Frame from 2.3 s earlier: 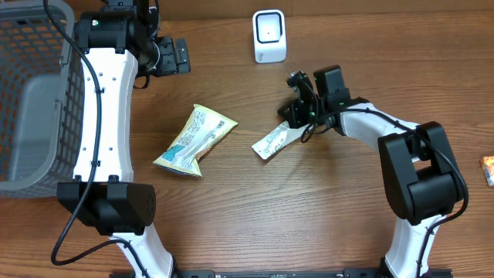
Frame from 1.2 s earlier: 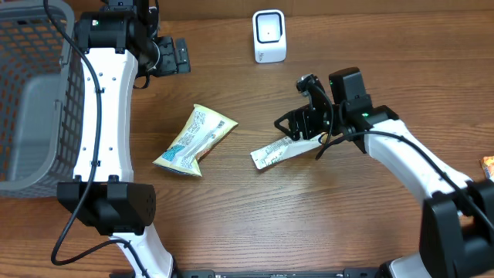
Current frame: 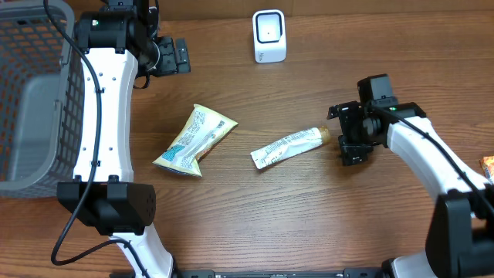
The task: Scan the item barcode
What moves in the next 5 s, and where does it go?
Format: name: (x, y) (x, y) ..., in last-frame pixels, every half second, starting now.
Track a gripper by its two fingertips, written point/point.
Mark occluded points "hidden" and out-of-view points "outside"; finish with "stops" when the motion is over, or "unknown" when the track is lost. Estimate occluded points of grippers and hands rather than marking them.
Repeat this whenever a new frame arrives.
white tube with gold cap: (289, 148) (289, 148) (289, 148) (289, 150) (292, 153) (291, 156) (283, 146) (272, 126) (287, 104) stops
robot's right gripper: (329, 120)/(338, 155) (297, 132)/(316, 162) (256, 143)/(280, 169) (270, 145)/(287, 176) (289, 155)/(291, 158) (290, 158)/(294, 160) (285, 145)/(289, 144) (270, 138)/(273, 137) (281, 120)/(282, 119) stops

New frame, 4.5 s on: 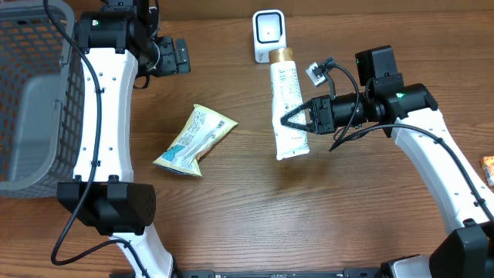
white tube with gold cap: (288, 107) (289, 107) (303, 43) (296, 28) (291, 14) (293, 5) (292, 10) (292, 16) (323, 22) (381, 58) (452, 133)
robot's right gripper: (283, 122)/(283, 121) (284, 121)/(285, 120) (302, 56)/(305, 54) (305, 22)/(308, 20) (299, 11)/(300, 9) (294, 17)/(295, 14) (299, 16)/(300, 14) (303, 19)/(303, 17) (311, 1)/outside (377, 93)/(380, 92) (457, 156)/(459, 157)

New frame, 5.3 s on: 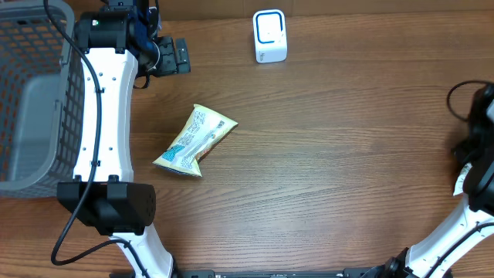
pale yellow snack bag: (195, 141) (195, 141) (195, 141) (195, 141) (195, 141) (197, 142) (213, 144) (233, 145) (253, 147) (270, 172) (273, 178)
robot's left gripper: (143, 71)/(184, 64) (143, 71)/(184, 64) (143, 71)/(184, 64) (90, 60)/(140, 52) (25, 86)/(88, 66) (41, 88)/(99, 71) (45, 92)/(101, 73) (49, 99)/(104, 78) (50, 94)/(104, 74) (70, 80)/(120, 63) (82, 70)/(129, 54)
robot's right gripper: (471, 166)/outside (377, 83)/(404, 107) (230, 119)/(260, 133) (203, 125)/(232, 139) (196, 137)/(220, 150) (204, 150)/(205, 150) (235, 152)/(235, 152) (243, 141)/(243, 141) (264, 151)/(264, 151) (267, 180)/(283, 149) (274, 149)/(315, 145)

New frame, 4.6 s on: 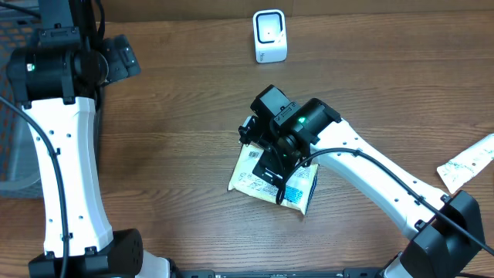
pale yellow snack bag: (273, 178) (273, 178) (273, 178) (272, 177) (268, 176) (263, 174) (264, 170) (278, 177) (252, 171) (264, 178) (278, 175)
robot's left gripper: (75, 77)/(123, 60) (82, 67)/(130, 50) (92, 63)/(139, 48) (95, 72)/(141, 57) (95, 75)/(142, 60) (95, 76)/(142, 61) (93, 78)/(140, 63) (93, 78)/(140, 63) (94, 78)/(140, 63) (100, 80)/(144, 65) (100, 80)/(144, 65)
robot's right gripper: (265, 178)/(283, 144) (293, 132)/(335, 139) (306, 150)/(335, 169) (294, 172)/(315, 188) (286, 175)/(304, 190) (287, 189)/(287, 189) (281, 165)/(281, 165) (287, 174)/(287, 174) (256, 168)/(256, 168) (292, 181)/(293, 181) (292, 172)/(312, 173)

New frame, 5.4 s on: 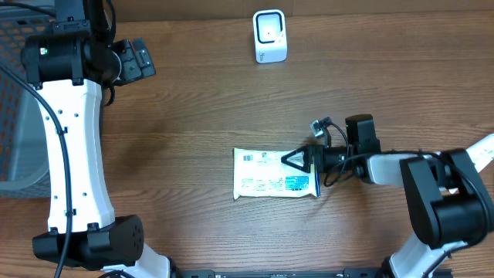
pale yellow snack bag: (276, 173) (265, 173) (272, 167) (276, 155) (282, 148) (291, 150) (292, 137) (298, 106) (308, 63) (318, 20) (317, 9)
robot's right gripper: (282, 162)/(293, 162) (280, 168)/(280, 168) (287, 170)/(287, 170) (290, 146)/(290, 146) (293, 141)/(293, 141) (293, 141)/(293, 141) (293, 140)/(293, 140) (290, 59)/(290, 59) outside outside outside

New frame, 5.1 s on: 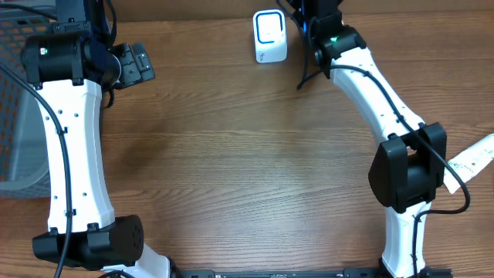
white tube with gold cap: (472, 160) (472, 160) (472, 160) (472, 160) (472, 160) (472, 160) (472, 160) (472, 160) (474, 165) (475, 171) (475, 171)
pale yellow snack bag: (316, 8) (301, 9) (297, 17) (288, 30) (277, 42) (274, 45) (277, 41) (322, 25) (403, 65) (472, 109) (472, 109)
robot's left gripper: (99, 85)/(143, 69) (99, 84)/(143, 69) (99, 84)/(143, 69) (99, 84)/(143, 69) (99, 84)/(143, 69) (99, 84)/(143, 69) (99, 84)/(143, 69) (99, 84)/(143, 69) (99, 85)/(143, 69) (98, 80)/(142, 64) outside
robot's right gripper: outside outside outside (261, 21)/(261, 21) (240, 49)/(240, 49) (239, 45)/(239, 45) (249, 31)/(249, 31) outside (488, 97)/(488, 97) (450, 93)/(479, 122) outside

